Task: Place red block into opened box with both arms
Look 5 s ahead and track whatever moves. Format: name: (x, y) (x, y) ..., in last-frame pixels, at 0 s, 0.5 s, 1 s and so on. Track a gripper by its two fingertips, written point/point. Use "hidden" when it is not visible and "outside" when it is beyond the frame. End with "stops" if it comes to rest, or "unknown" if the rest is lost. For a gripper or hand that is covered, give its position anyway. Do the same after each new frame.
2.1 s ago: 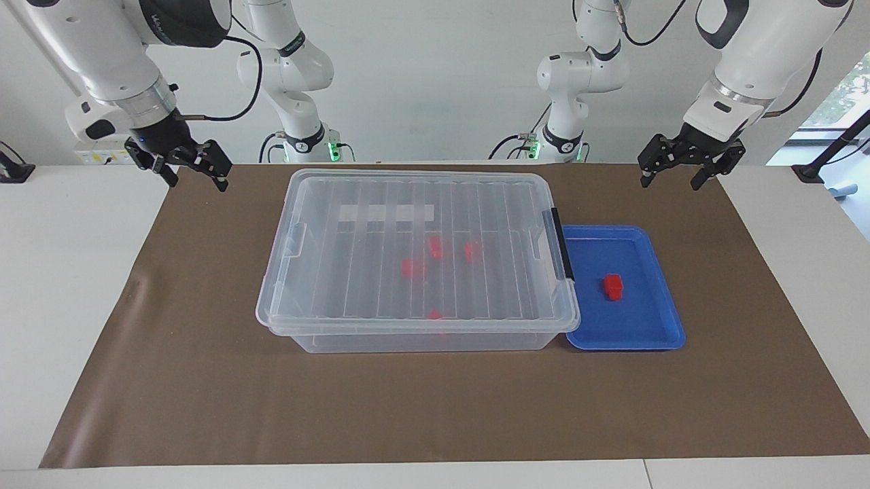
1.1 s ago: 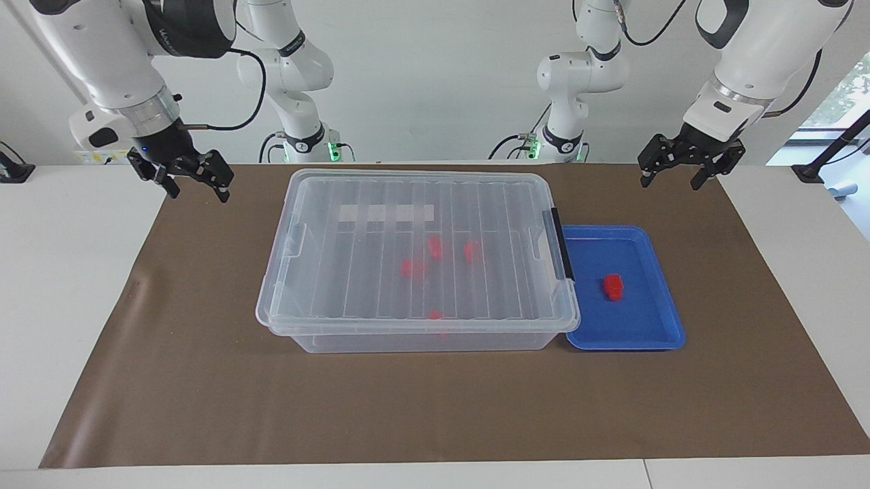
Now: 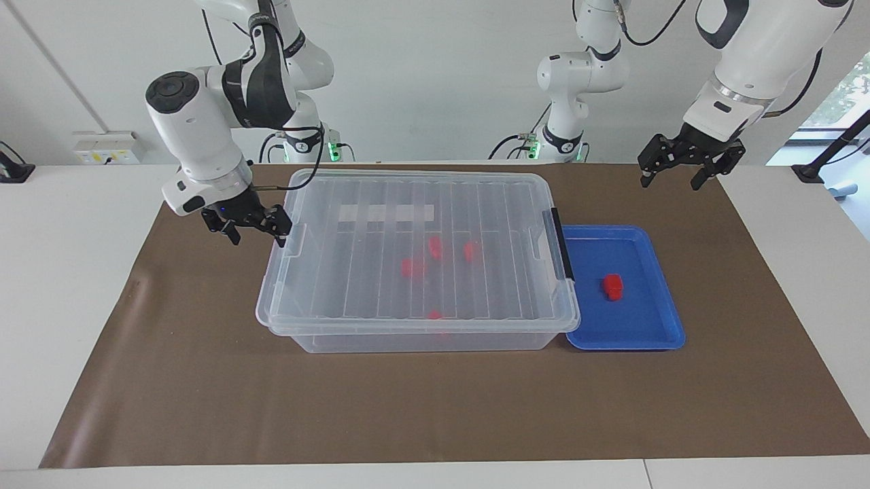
clear plastic lid: (419, 247) (419, 247) (399, 247) (378, 247) (357, 247) (332, 247) (322, 246) (318, 246) stops
robot's left gripper: (649, 182)/(696, 184) (649, 182)/(696, 184) (649, 182)/(696, 184) (649, 182)/(696, 184) (648, 182)/(695, 184) (641, 204)/(686, 205) (620, 230)/(662, 233) (608, 252)/(648, 256) (601, 276)/(639, 280) (595, 282)/(631, 285) (601, 286)/(624, 287)
robot's right gripper: (240, 243)/(282, 245) (244, 245)/(285, 248) (224, 247)/(265, 247) (203, 249)/(245, 247) (182, 249)/(225, 246) (158, 249)/(202, 243) (152, 248)/(197, 242) (146, 247)/(191, 241) (142, 246)/(187, 240) (144, 246)/(191, 239) (163, 199)/(215, 196)

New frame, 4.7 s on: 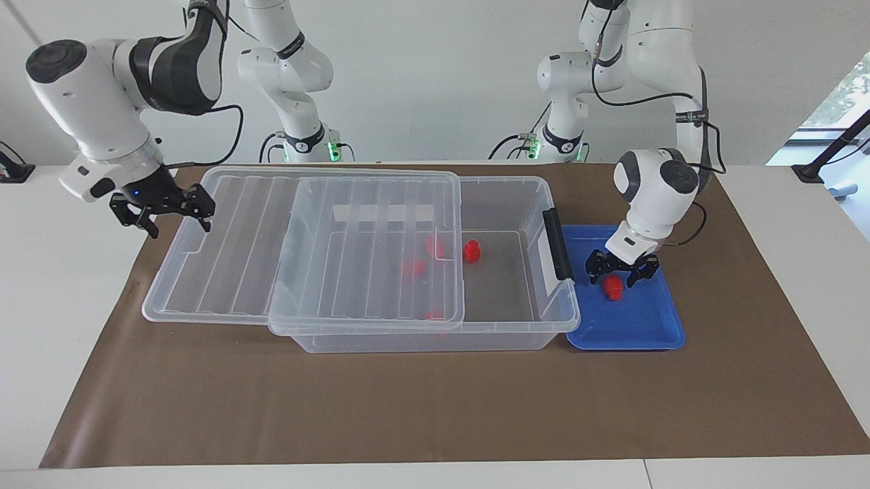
red block: (613, 287) (614, 287) (640, 264) (609, 244) (547, 252) (511, 281) (507, 300) (509, 308) stops
robot's left gripper: (596, 282)/(631, 285) (606, 287)/(620, 287) (630, 263)/(644, 263) (620, 237)/(636, 237) (528, 245)/(544, 244) (503, 283)/(517, 282) (497, 303)/(510, 303) (501, 309)/(519, 308) (494, 298)/(533, 295) (508, 250)/(549, 247) (550, 229)/(592, 226)
robot's right gripper: (156, 235)/(204, 229) (169, 191)/(219, 190) stops

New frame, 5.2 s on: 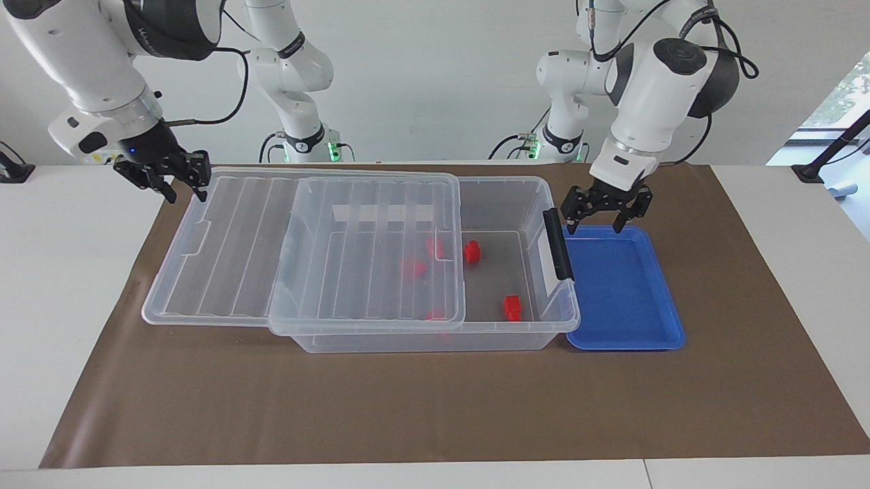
clear plastic lid: (313, 246) (313, 246) (313, 246) (315, 246) (352, 247) (381, 247) (400, 247) (417, 247) stops
robot's left gripper: (580, 230)/(623, 229) (620, 216)/(666, 218) (645, 209)/(690, 210) (649, 199)/(695, 201) (648, 198)/(693, 200) (647, 197)/(692, 199) (651, 196)/(698, 197) stops
robot's right gripper: (171, 200)/(198, 198) (141, 224)/(141, 224) (158, 245)/(158, 245) (179, 249)/(179, 249) (209, 251)/(209, 251) (234, 251)/(234, 251) (262, 249)/(262, 250) (270, 249)/(270, 249) (263, 237)/(264, 237) (210, 186)/(229, 187) (180, 177)/(228, 180)

